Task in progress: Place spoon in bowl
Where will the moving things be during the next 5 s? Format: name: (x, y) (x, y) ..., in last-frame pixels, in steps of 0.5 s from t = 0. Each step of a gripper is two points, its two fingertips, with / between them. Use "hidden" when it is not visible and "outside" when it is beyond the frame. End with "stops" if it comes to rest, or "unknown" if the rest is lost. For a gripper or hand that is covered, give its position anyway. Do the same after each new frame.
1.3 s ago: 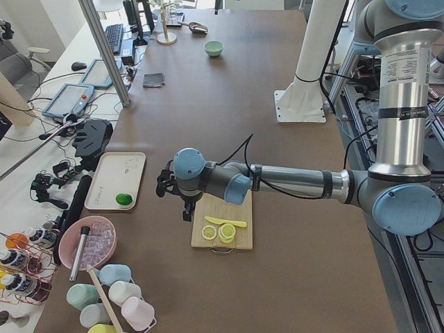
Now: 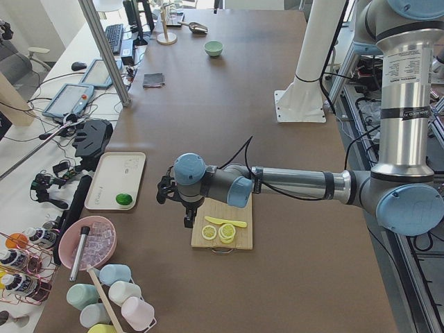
green bowl: (214, 48) (214, 48) (214, 48) (214, 48) (214, 48) (213, 50) (211, 55) (210, 60) (211, 67) (217, 79) (223, 91)
white spoon: hidden hidden (219, 189) (219, 189) (219, 189) (219, 189) (219, 189) (219, 189) (219, 179) (220, 153) (221, 127)
left gripper: (188, 228)/(189, 225) (185, 221)/(186, 219) (185, 211)/(185, 208) (186, 199)/(186, 197) (187, 187)/(187, 185) (191, 183)/(191, 181) (197, 186)/(198, 184) (204, 189)/(204, 187) (209, 181)/(209, 178) (211, 155)/(211, 153) (212, 130)/(212, 128)
right gripper: (215, 14)/(215, 12) (215, 19)/(215, 17) (214, 26)/(214, 25) (213, 34)/(213, 32) (213, 41)/(213, 39) (213, 47)/(213, 45) (212, 51)/(212, 49) (212, 56)/(212, 54) (214, 63)/(214, 61) (219, 74)/(219, 72) (223, 85)/(223, 83)

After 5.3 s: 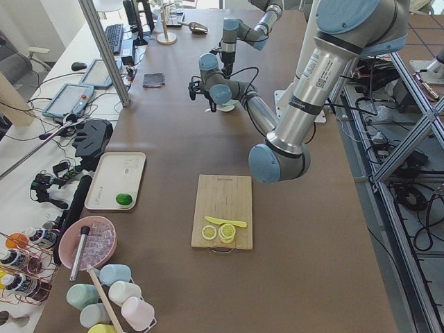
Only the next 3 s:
white spoon: (221, 109) (222, 105) (222, 102) stops
left gripper: (214, 112)/(214, 110) (214, 110)/(214, 107) (215, 107)/(215, 104) (208, 126)/(208, 123) (193, 169)/(194, 166) (193, 196)/(194, 194) (196, 220)/(198, 217)
right gripper: (227, 92)/(227, 90) (222, 71)/(222, 69) (218, 50)/(218, 47) (216, 34)/(216, 32) (216, 25)/(216, 23) (216, 21)/(216, 19) (216, 18)/(216, 16)

